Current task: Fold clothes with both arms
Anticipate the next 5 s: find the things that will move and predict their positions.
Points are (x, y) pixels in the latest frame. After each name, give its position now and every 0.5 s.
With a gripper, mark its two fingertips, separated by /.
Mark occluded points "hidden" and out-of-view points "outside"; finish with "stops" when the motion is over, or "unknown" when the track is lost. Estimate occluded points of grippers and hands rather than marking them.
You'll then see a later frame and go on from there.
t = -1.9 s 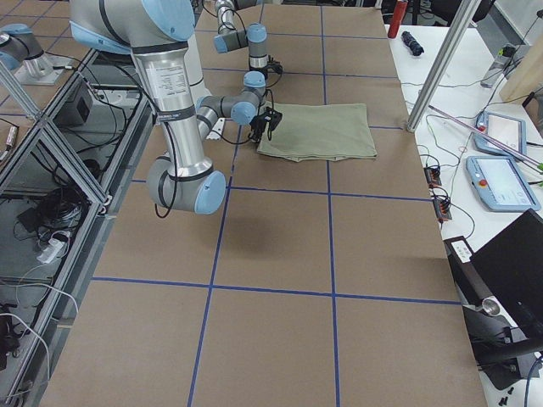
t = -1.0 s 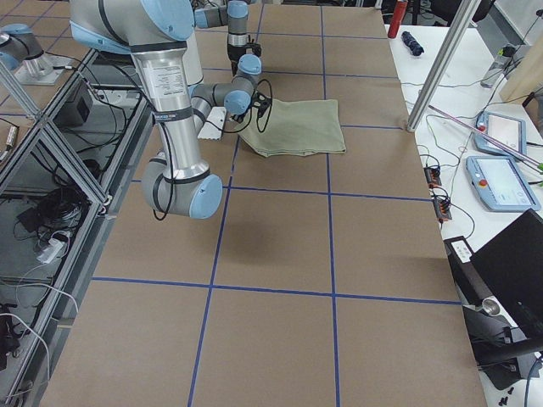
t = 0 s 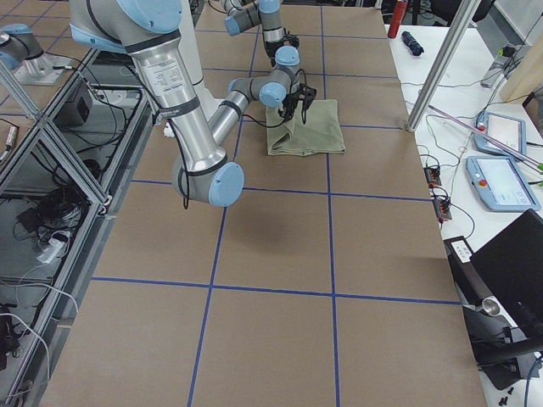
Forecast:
robot's left gripper: (279, 85)/(279, 85) (304, 90)/(304, 90) (317, 92)/(318, 92) (334, 90)/(336, 92) (339, 82)/(346, 88) (341, 66)/(345, 72) (344, 36)/(344, 43) (334, 6)/(329, 15) outside/(316, 7) outside/(312, 5) outside/(309, 2)
robot's right gripper: (290, 119)/(289, 120) (312, 125)/(312, 125) (322, 127)/(322, 127) (335, 130)/(331, 136) (349, 129)/(340, 144) (355, 136)/(351, 152) (361, 176)/(365, 195) (347, 238)/(356, 263) (333, 260)/(340, 289) (327, 249)/(331, 279) (319, 249)/(319, 280)

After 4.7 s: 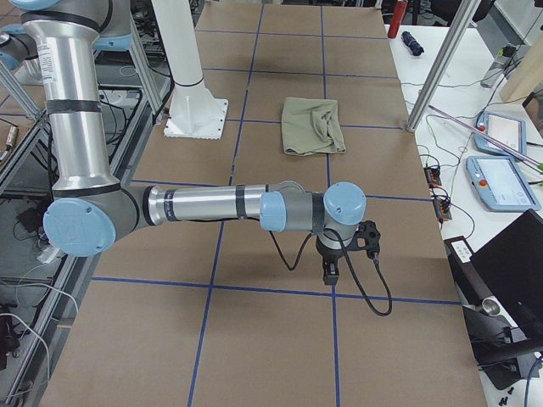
robot's right gripper: (325, 248)/(328, 278) (317, 252)/(317, 283) (312, 268)/(314, 301) (312, 273)/(316, 305) (311, 276)/(314, 307) (303, 260)/(303, 290) stops

